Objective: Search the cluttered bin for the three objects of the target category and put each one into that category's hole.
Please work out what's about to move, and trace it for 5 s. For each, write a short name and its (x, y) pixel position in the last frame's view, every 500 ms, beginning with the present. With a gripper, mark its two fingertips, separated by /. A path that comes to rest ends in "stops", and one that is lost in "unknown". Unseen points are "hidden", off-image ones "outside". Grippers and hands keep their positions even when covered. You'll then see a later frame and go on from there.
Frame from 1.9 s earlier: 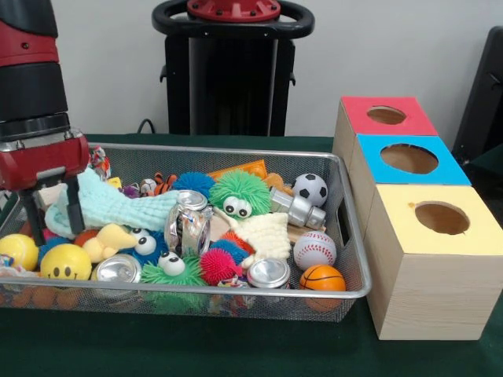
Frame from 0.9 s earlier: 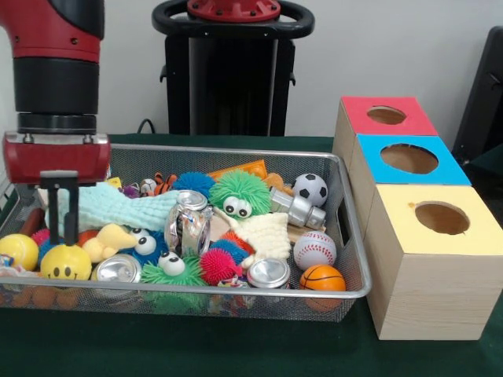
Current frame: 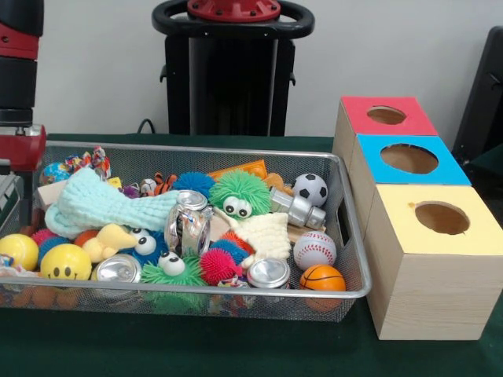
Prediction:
multicolored crumpled wrapper: (9, 273) (9, 273) (9, 273) (8, 273) (8, 274) (14, 269) (16, 268) (17, 268) (18, 268) (26, 265) (31, 260)
yellow smiley ball: (66, 266) (66, 266) (69, 269) (64, 266) (66, 266) (68, 267) (69, 267) (71, 267) (72, 267) (78, 265) (85, 262)
gripper: (16, 227)/outside (24, 233)/outside (56, 251)/(20, 252) (22, 258)/outside (23, 274)/outside (28, 275)/(14, 275) (25, 274)/(25, 274) (29, 274)/(13, 275) (37, 274)/(2, 274) (41, 273)/(6, 273) (54, 269)/(19, 269)

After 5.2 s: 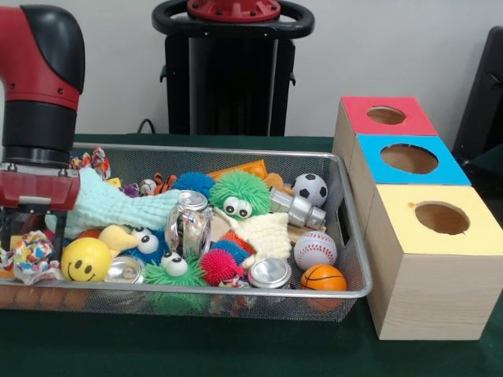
multicolored crumpled wrapper: (31, 258) (31, 261) (32, 262) (28, 258) (17, 257) stops
yellow smiley ball: (86, 261) (88, 261) (82, 263) (73, 266) stops
gripper: (49, 266)/(14, 266) (47, 266)/(10, 266) (48, 261)/(10, 261) (53, 220)/(15, 217) (51, 179)/(13, 174) (80, 184)/(45, 180) (68, 151)/(33, 145) (60, 135)/(27, 128) (112, 128)/(81, 120) (130, 122)/(98, 111) (106, 140)/(75, 130)

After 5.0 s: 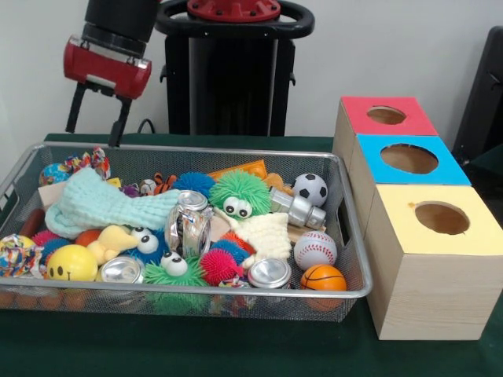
mint green cloth: (104, 205) (104, 205) (104, 205) (104, 205) (105, 206) (108, 204) (109, 201) (103, 192) (85, 177) (62, 164) (47, 155)
gripper: (106, 140)/(75, 130) (106, 164)/(76, 156) (111, 180)/(81, 173) (103, 194)/(75, 187) (115, 207)/(89, 200) (131, 214)/(107, 207) (118, 207)/(118, 207) (119, 189)/(119, 189) (84, 152)/(84, 152) (32, 138)/(32, 138) (16, 129)/(16, 129)

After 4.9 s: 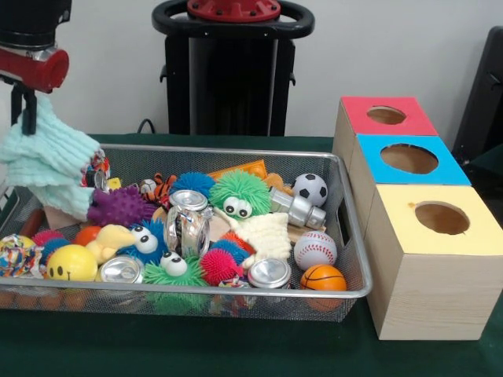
mint green cloth: (48, 156) (42, 152) (60, 129) (46, 86) (16, 51) (0, 37) (0, 34) (0, 51) (6, 109) (24, 154) (40, 165)
gripper: (18, 129)/(18, 129) (8, 124)/(8, 124) (27, 110)/(27, 110) (30, 40)/(30, 40) outside outside outside outside outside (0, 96)/(0, 96) (25, 107)/(25, 107)

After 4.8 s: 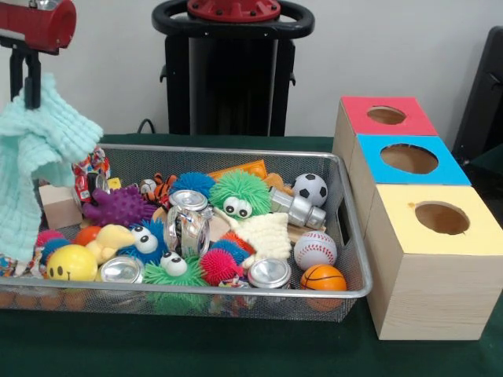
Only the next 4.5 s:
mint green cloth: (37, 162) (45, 170) (73, 232) stops
gripper: (16, 103)/(16, 103) (29, 110)/(29, 110) (44, 115)/(8, 107) (65, 119)/(29, 111) (93, 114)/(57, 105) (155, 115)/(120, 104) (147, 138)/(112, 125) (134, 144)/(102, 129) (161, 153)/(138, 137) (122, 139)/(107, 125)

